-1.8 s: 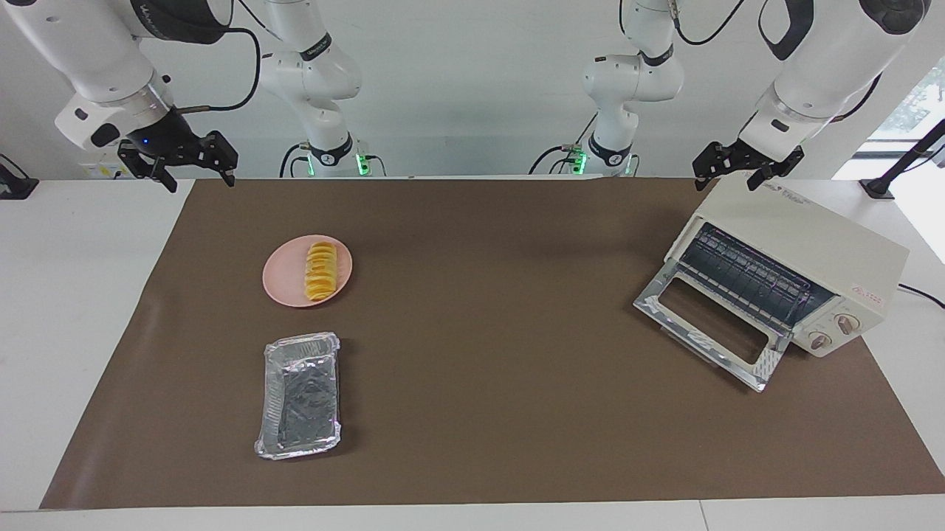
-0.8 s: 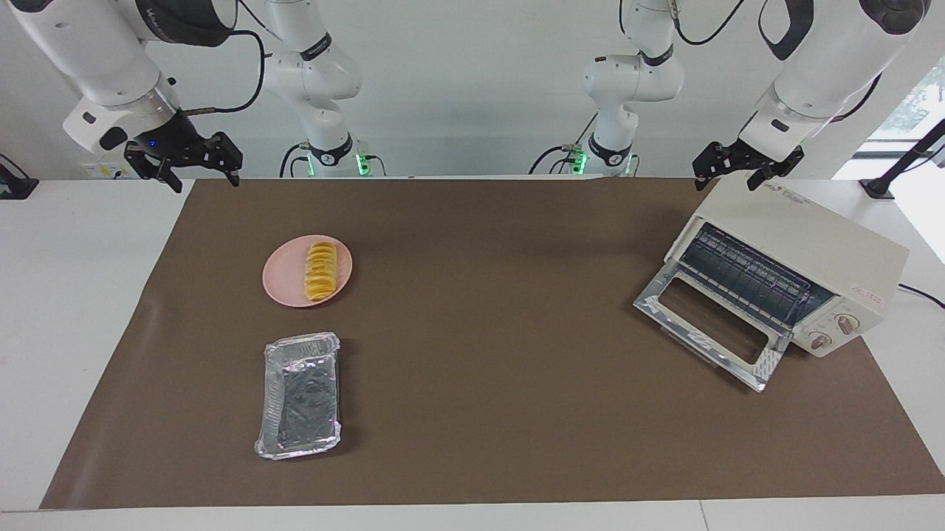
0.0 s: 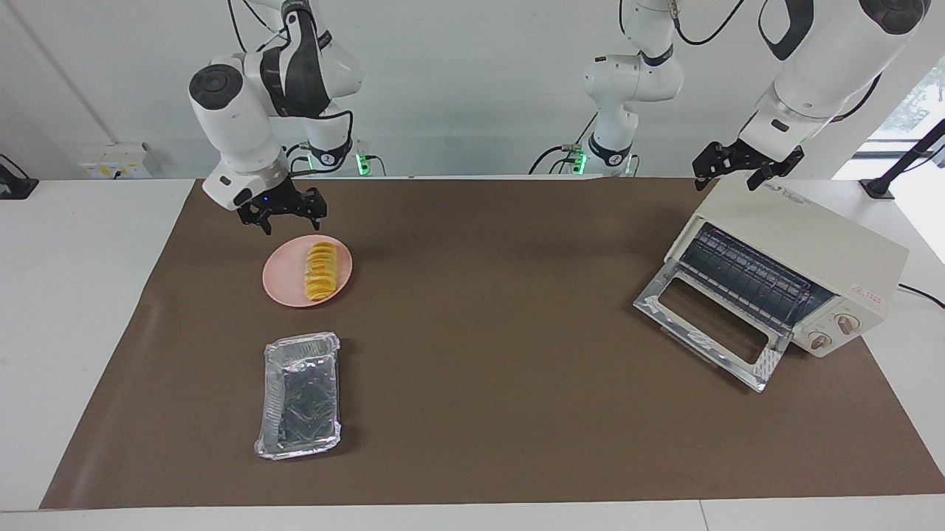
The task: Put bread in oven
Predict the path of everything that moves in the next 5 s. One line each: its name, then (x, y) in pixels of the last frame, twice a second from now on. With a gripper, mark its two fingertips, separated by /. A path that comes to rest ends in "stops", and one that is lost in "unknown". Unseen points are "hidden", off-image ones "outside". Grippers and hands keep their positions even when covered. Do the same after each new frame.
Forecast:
yellow ridged bread: (320, 271) (320, 271) (320, 271) (320, 272) (306, 275) (291, 287) (280, 325) (290, 373) (296, 388) (298, 397) (305, 405)
robot's right gripper: (270, 232)/(315, 228) (296, 263)/(336, 259) (301, 276)/(340, 270) (315, 278)/(327, 276) (313, 275)/(317, 274) (288, 288)/(293, 287) (270, 327)/(275, 326) (286, 381)/(291, 380) (288, 397)/(294, 395) (291, 407)/(296, 406) (275, 407)/(309, 400)

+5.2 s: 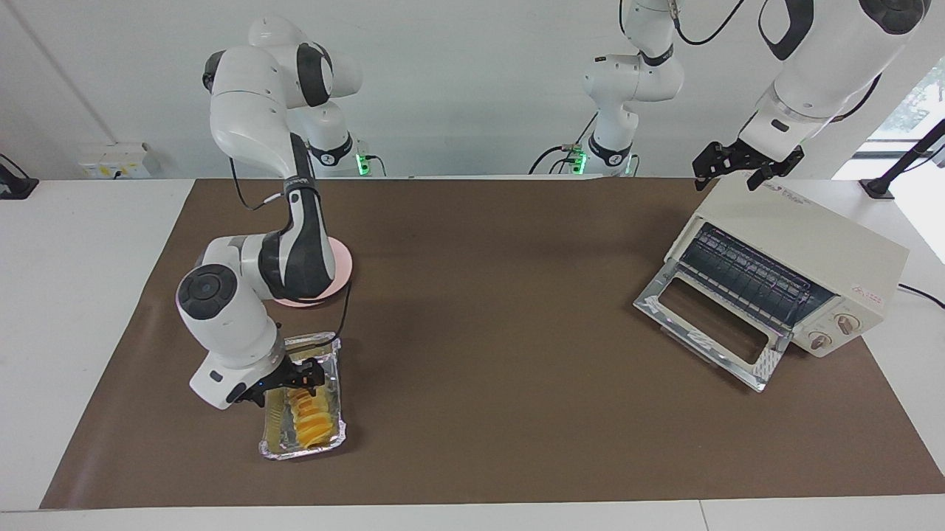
yellow ridged bread: (309, 407) (309, 407) (309, 407) (308, 404) (317, 384) (391, 349) (474, 326) (505, 329) stops
aluminium foil tray: (303, 395) (303, 395) (303, 395) (302, 393) (316, 374) (394, 337) (477, 313) (508, 316) stops
robot's right gripper: (262, 402)/(309, 393) (232, 407)/(281, 395) (243, 413)/(279, 402) (269, 408)/(270, 408) (272, 384)/(273, 384) (358, 345)/(359, 345) (444, 318)/(445, 318) (475, 320)/(476, 320) (476, 323)/(477, 323) (457, 321)/(489, 320) (384, 315)/(430, 317)

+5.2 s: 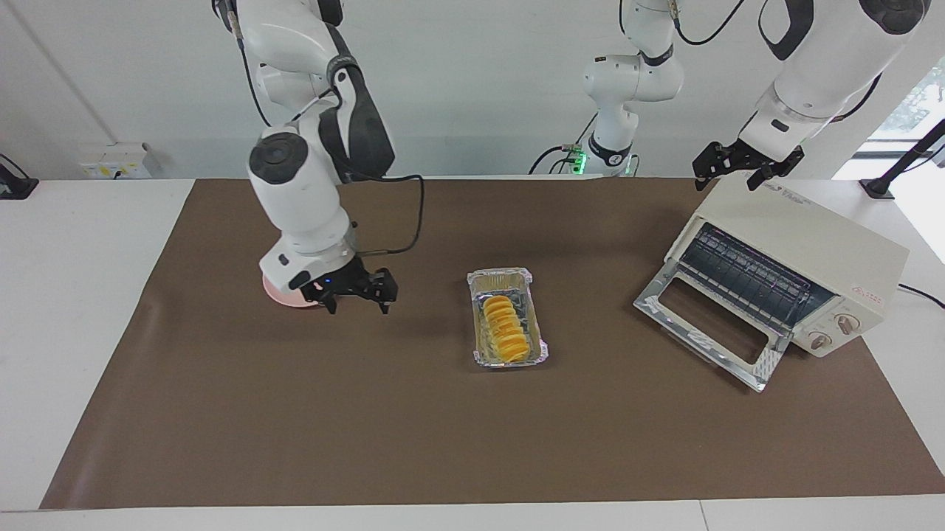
yellow ridged bread: (505, 329) (505, 329) (505, 329) (505, 329) (505, 329) (505, 329) (505, 329) (505, 329) (511, 330) (598, 334) (686, 320)
aluminium foil tray: (506, 317) (506, 317) (506, 317) (506, 317) (506, 317) (506, 317) (506, 317) (506, 317) (513, 318) (598, 322) (685, 311)
robot's left gripper: (703, 187)/(751, 186) (703, 187)/(751, 186) (703, 187)/(751, 186) (689, 187)/(738, 187) (594, 213)/(644, 217) (475, 299)/(521, 300) (462, 320)/(494, 319) (461, 319)/(478, 318) (474, 319)/(475, 319) (548, 316)/(549, 316) (690, 324)/(691, 323)
robot's right gripper: (336, 310)/(384, 310) (246, 290)/(298, 286) (198, 242)/(251, 233) (171, 204)/(228, 194) (171, 186)/(226, 177) stops

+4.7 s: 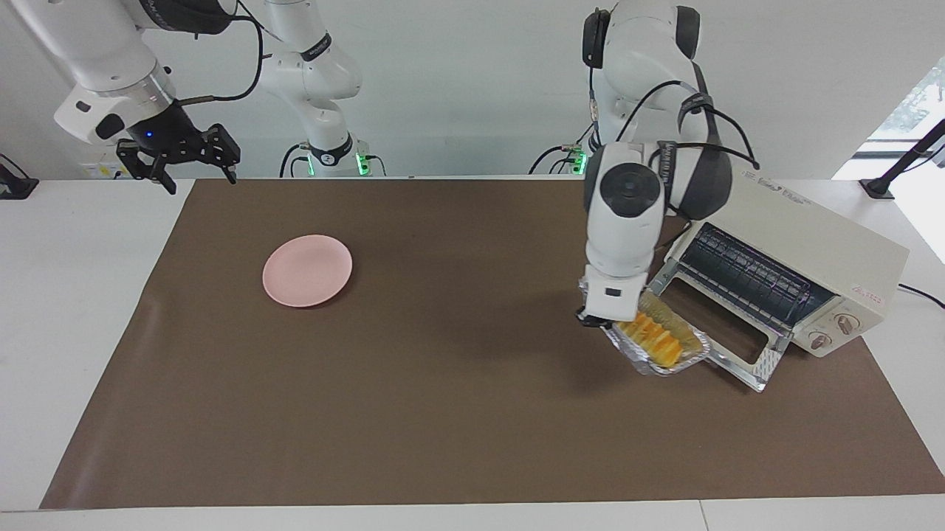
yellow ridged bread: (647, 336) (712, 309) (747, 294) (755, 290) stops
aluminium foil tray: (645, 324) (710, 302) (746, 289) (755, 286) stops
robot's left gripper: (609, 327)/(610, 326) (711, 314)/(712, 313) (716, 300)/(716, 300) (726, 291)/(727, 290) (731, 291)/(733, 289) (734, 309)/(761, 283) (720, 275)/(766, 254) (720, 191)/(775, 191) (701, 170)/(753, 173) (697, 175)/(749, 178) (689, 188)/(740, 191)

